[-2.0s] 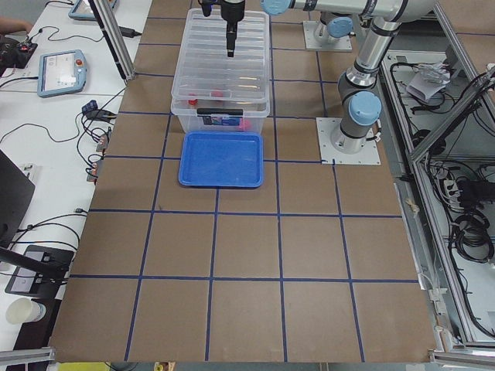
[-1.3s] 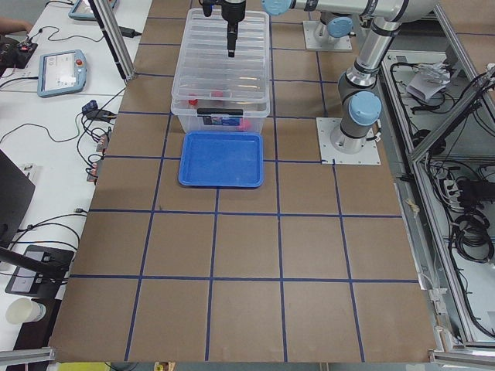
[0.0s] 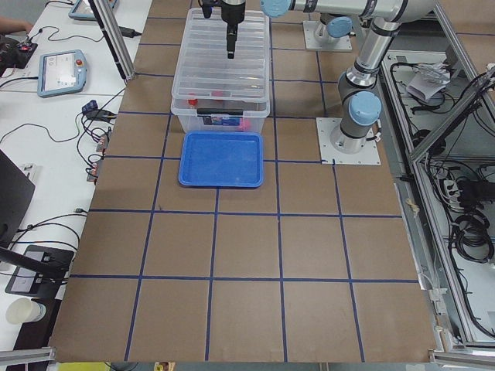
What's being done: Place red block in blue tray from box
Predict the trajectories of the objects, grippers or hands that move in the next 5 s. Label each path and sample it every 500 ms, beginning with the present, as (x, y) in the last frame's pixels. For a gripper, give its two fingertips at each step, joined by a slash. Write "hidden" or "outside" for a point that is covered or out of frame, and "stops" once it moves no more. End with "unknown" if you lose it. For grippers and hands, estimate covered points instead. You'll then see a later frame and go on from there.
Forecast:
clear plastic box lid: (224, 51) (225, 42) (226, 33) (227, 28) stops
robot's left gripper: (231, 59)/(232, 44) (230, 60)/(232, 44) (231, 60)/(232, 44) (233, 62)/(233, 46) (227, 81)/(227, 65) (226, 97)/(225, 82) (226, 104)/(221, 90) (223, 112)/(218, 98) (225, 117)/(220, 103) (227, 122)/(222, 108) (226, 123)/(222, 113)
robot's right gripper: (224, 15)/(224, 2) (224, 8)/outside outside outside outside outside stops

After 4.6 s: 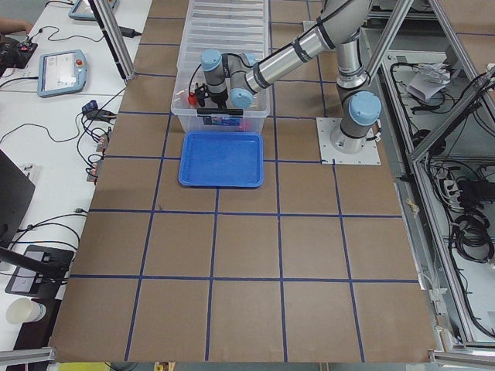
clear plastic box lid: (227, 28) (227, 28) (227, 28) (227, 28) (227, 28) (227, 28) (227, 28) (227, 29) (227, 29) (225, 36) (224, 47)
red block: hidden hidden hidden hidden (206, 97) (210, 137) (214, 162) stops
robot's left gripper: (226, 123)/(222, 109) (225, 122)/(222, 114) (220, 116)/(219, 110) (214, 96)/(213, 91) (212, 103)/(212, 97) (213, 143)/(214, 136) (218, 169)/(219, 162) (216, 160)/(218, 147) (217, 119)/(220, 102) (225, 64)/(227, 49) (230, 57)/(232, 42)
robot's right gripper: outside outside outside outside outside outside outside outside outside outside (230, 8)/outside

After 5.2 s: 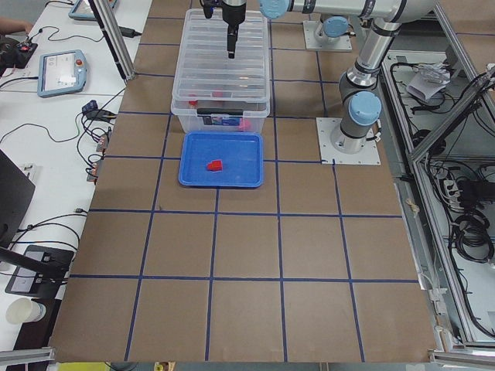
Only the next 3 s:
robot's right gripper: (230, 11)/(233, 1) (229, 12)/(232, 2) outside outside outside stops

